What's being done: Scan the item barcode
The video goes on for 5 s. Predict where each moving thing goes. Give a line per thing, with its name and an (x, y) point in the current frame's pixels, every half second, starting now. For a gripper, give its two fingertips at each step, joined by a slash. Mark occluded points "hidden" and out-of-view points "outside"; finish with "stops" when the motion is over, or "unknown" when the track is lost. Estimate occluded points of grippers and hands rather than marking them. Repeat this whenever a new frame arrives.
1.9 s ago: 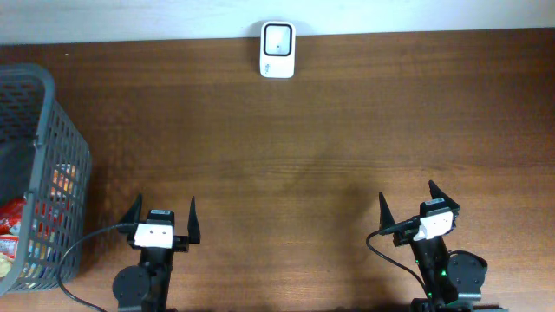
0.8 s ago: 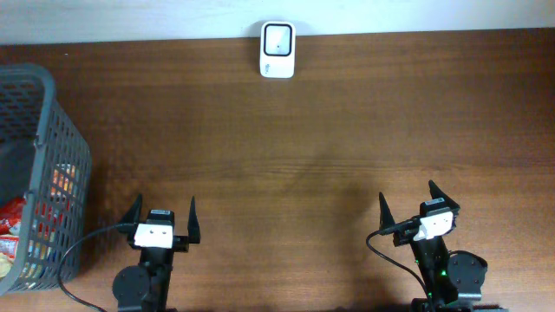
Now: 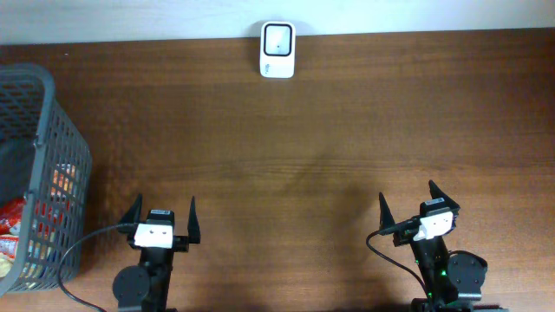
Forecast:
robot's left gripper: (143, 194)/(192, 198) (143, 194)/(192, 198) (143, 194)/(192, 198) (144, 194)/(192, 198) (140, 191)/(190, 194) (133, 188)/(185, 190) (126, 178)/(180, 180) (100, 118)/(163, 125) (111, 86)/(174, 101) (46, 113)/(113, 94) outside/(60, 112)

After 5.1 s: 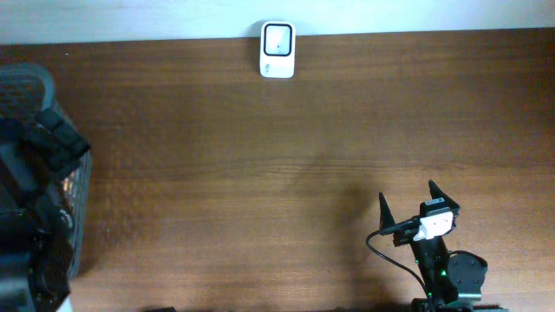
yellow snack bag: hidden hidden (5, 251) (5, 251) (5, 251) (5, 241) (4, 227) (9, 128) (134, 97) (184, 132) (214, 153)
robot's left gripper: outside/(44, 114) outside outside outside/(5, 222) (1, 276)/(22, 229) (25, 261)/(29, 253) outside outside (129, 85)/(136, 84) (209, 150)/(222, 151) (206, 124)/(224, 125)

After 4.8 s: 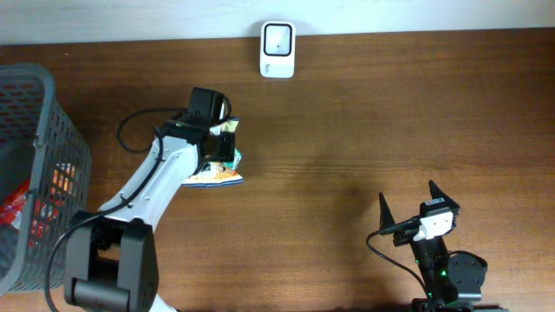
red snack packet: (24, 208) (24, 208) (24, 208) (24, 208) (24, 208) (24, 208) (25, 209) (26, 211) (24, 171) (20, 103) (132, 69)
robot's left gripper: (202, 146)/(228, 148) (207, 118)/(219, 119) (217, 148)/(217, 148) (212, 143)/(217, 143) (2, 109)/(43, 81) outside (5, 221)/(28, 186) (16, 236)/(37, 206) (24, 222)/(24, 222) outside (131, 78)/(131, 78)

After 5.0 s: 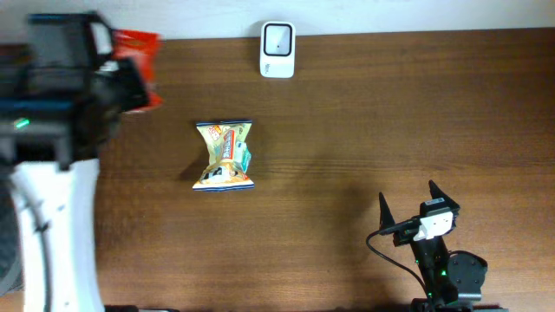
red snack packet: (132, 69) (246, 124) (287, 172) stops
small orange and white pack: hidden (62, 180) (62, 180) (62, 180) (62, 180) (62, 182) (58, 187) (50, 191) (83, 174) (173, 138) (248, 115)
robot's left gripper: (131, 78)/(131, 78) (269, 135)/(269, 135) (249, 127)/(285, 131) outside/(23, 71) outside/(8, 144) (14, 177)/(57, 160) (43, 181)/(77, 172) (51, 183)/(54, 182) (2, 150)/(6, 148) (94, 68)/(99, 67) (259, 114)/(263, 114)

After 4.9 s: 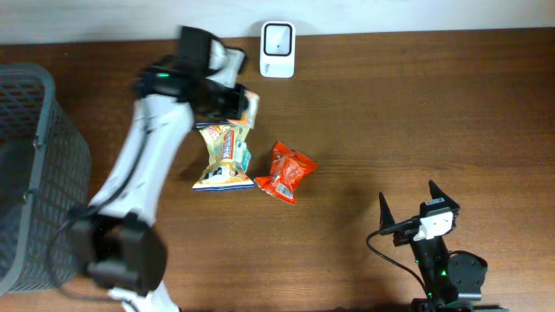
small orange and white pack: (245, 109) (264, 138) stops
robot's left gripper: (246, 103)/(250, 104) (260, 129)/(275, 132) (241, 91)/(280, 101) (77, 74)/(133, 67) (8, 105)/(65, 86) outside/(44, 97) stops
robot's right gripper: (382, 194)/(427, 182) (382, 194)/(427, 182) (382, 194)/(427, 182) (382, 194)/(427, 182) (382, 194)/(427, 182) (382, 194)/(427, 182) (382, 194)/(427, 182) (382, 194)/(427, 182) (369, 197)/(410, 177) (351, 145)/(377, 133) (312, 160)/(336, 171)

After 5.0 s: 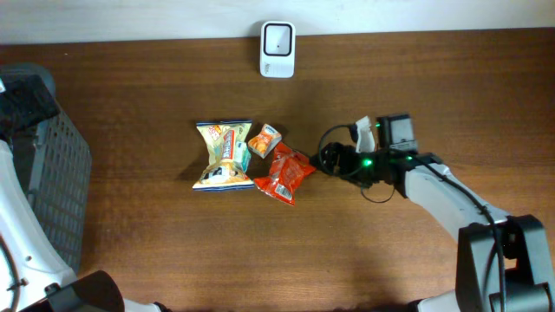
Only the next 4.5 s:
red snack packet: (287, 172) (287, 172) (286, 172) (286, 172) (310, 168) (338, 170) (344, 172) (345, 174) (349, 178) (354, 177)
small orange and white pack: (265, 140) (265, 140) (264, 140) (260, 138) (255, 134) stops
robot's right gripper: (312, 160)/(336, 171) (313, 157)/(338, 172) (301, 159)/(324, 174) (281, 155)/(302, 167) (294, 165)/(294, 165) (347, 150)/(367, 158) (350, 160)/(350, 160) (340, 181)/(340, 181) (330, 183)/(343, 182) (361, 166)/(373, 167)

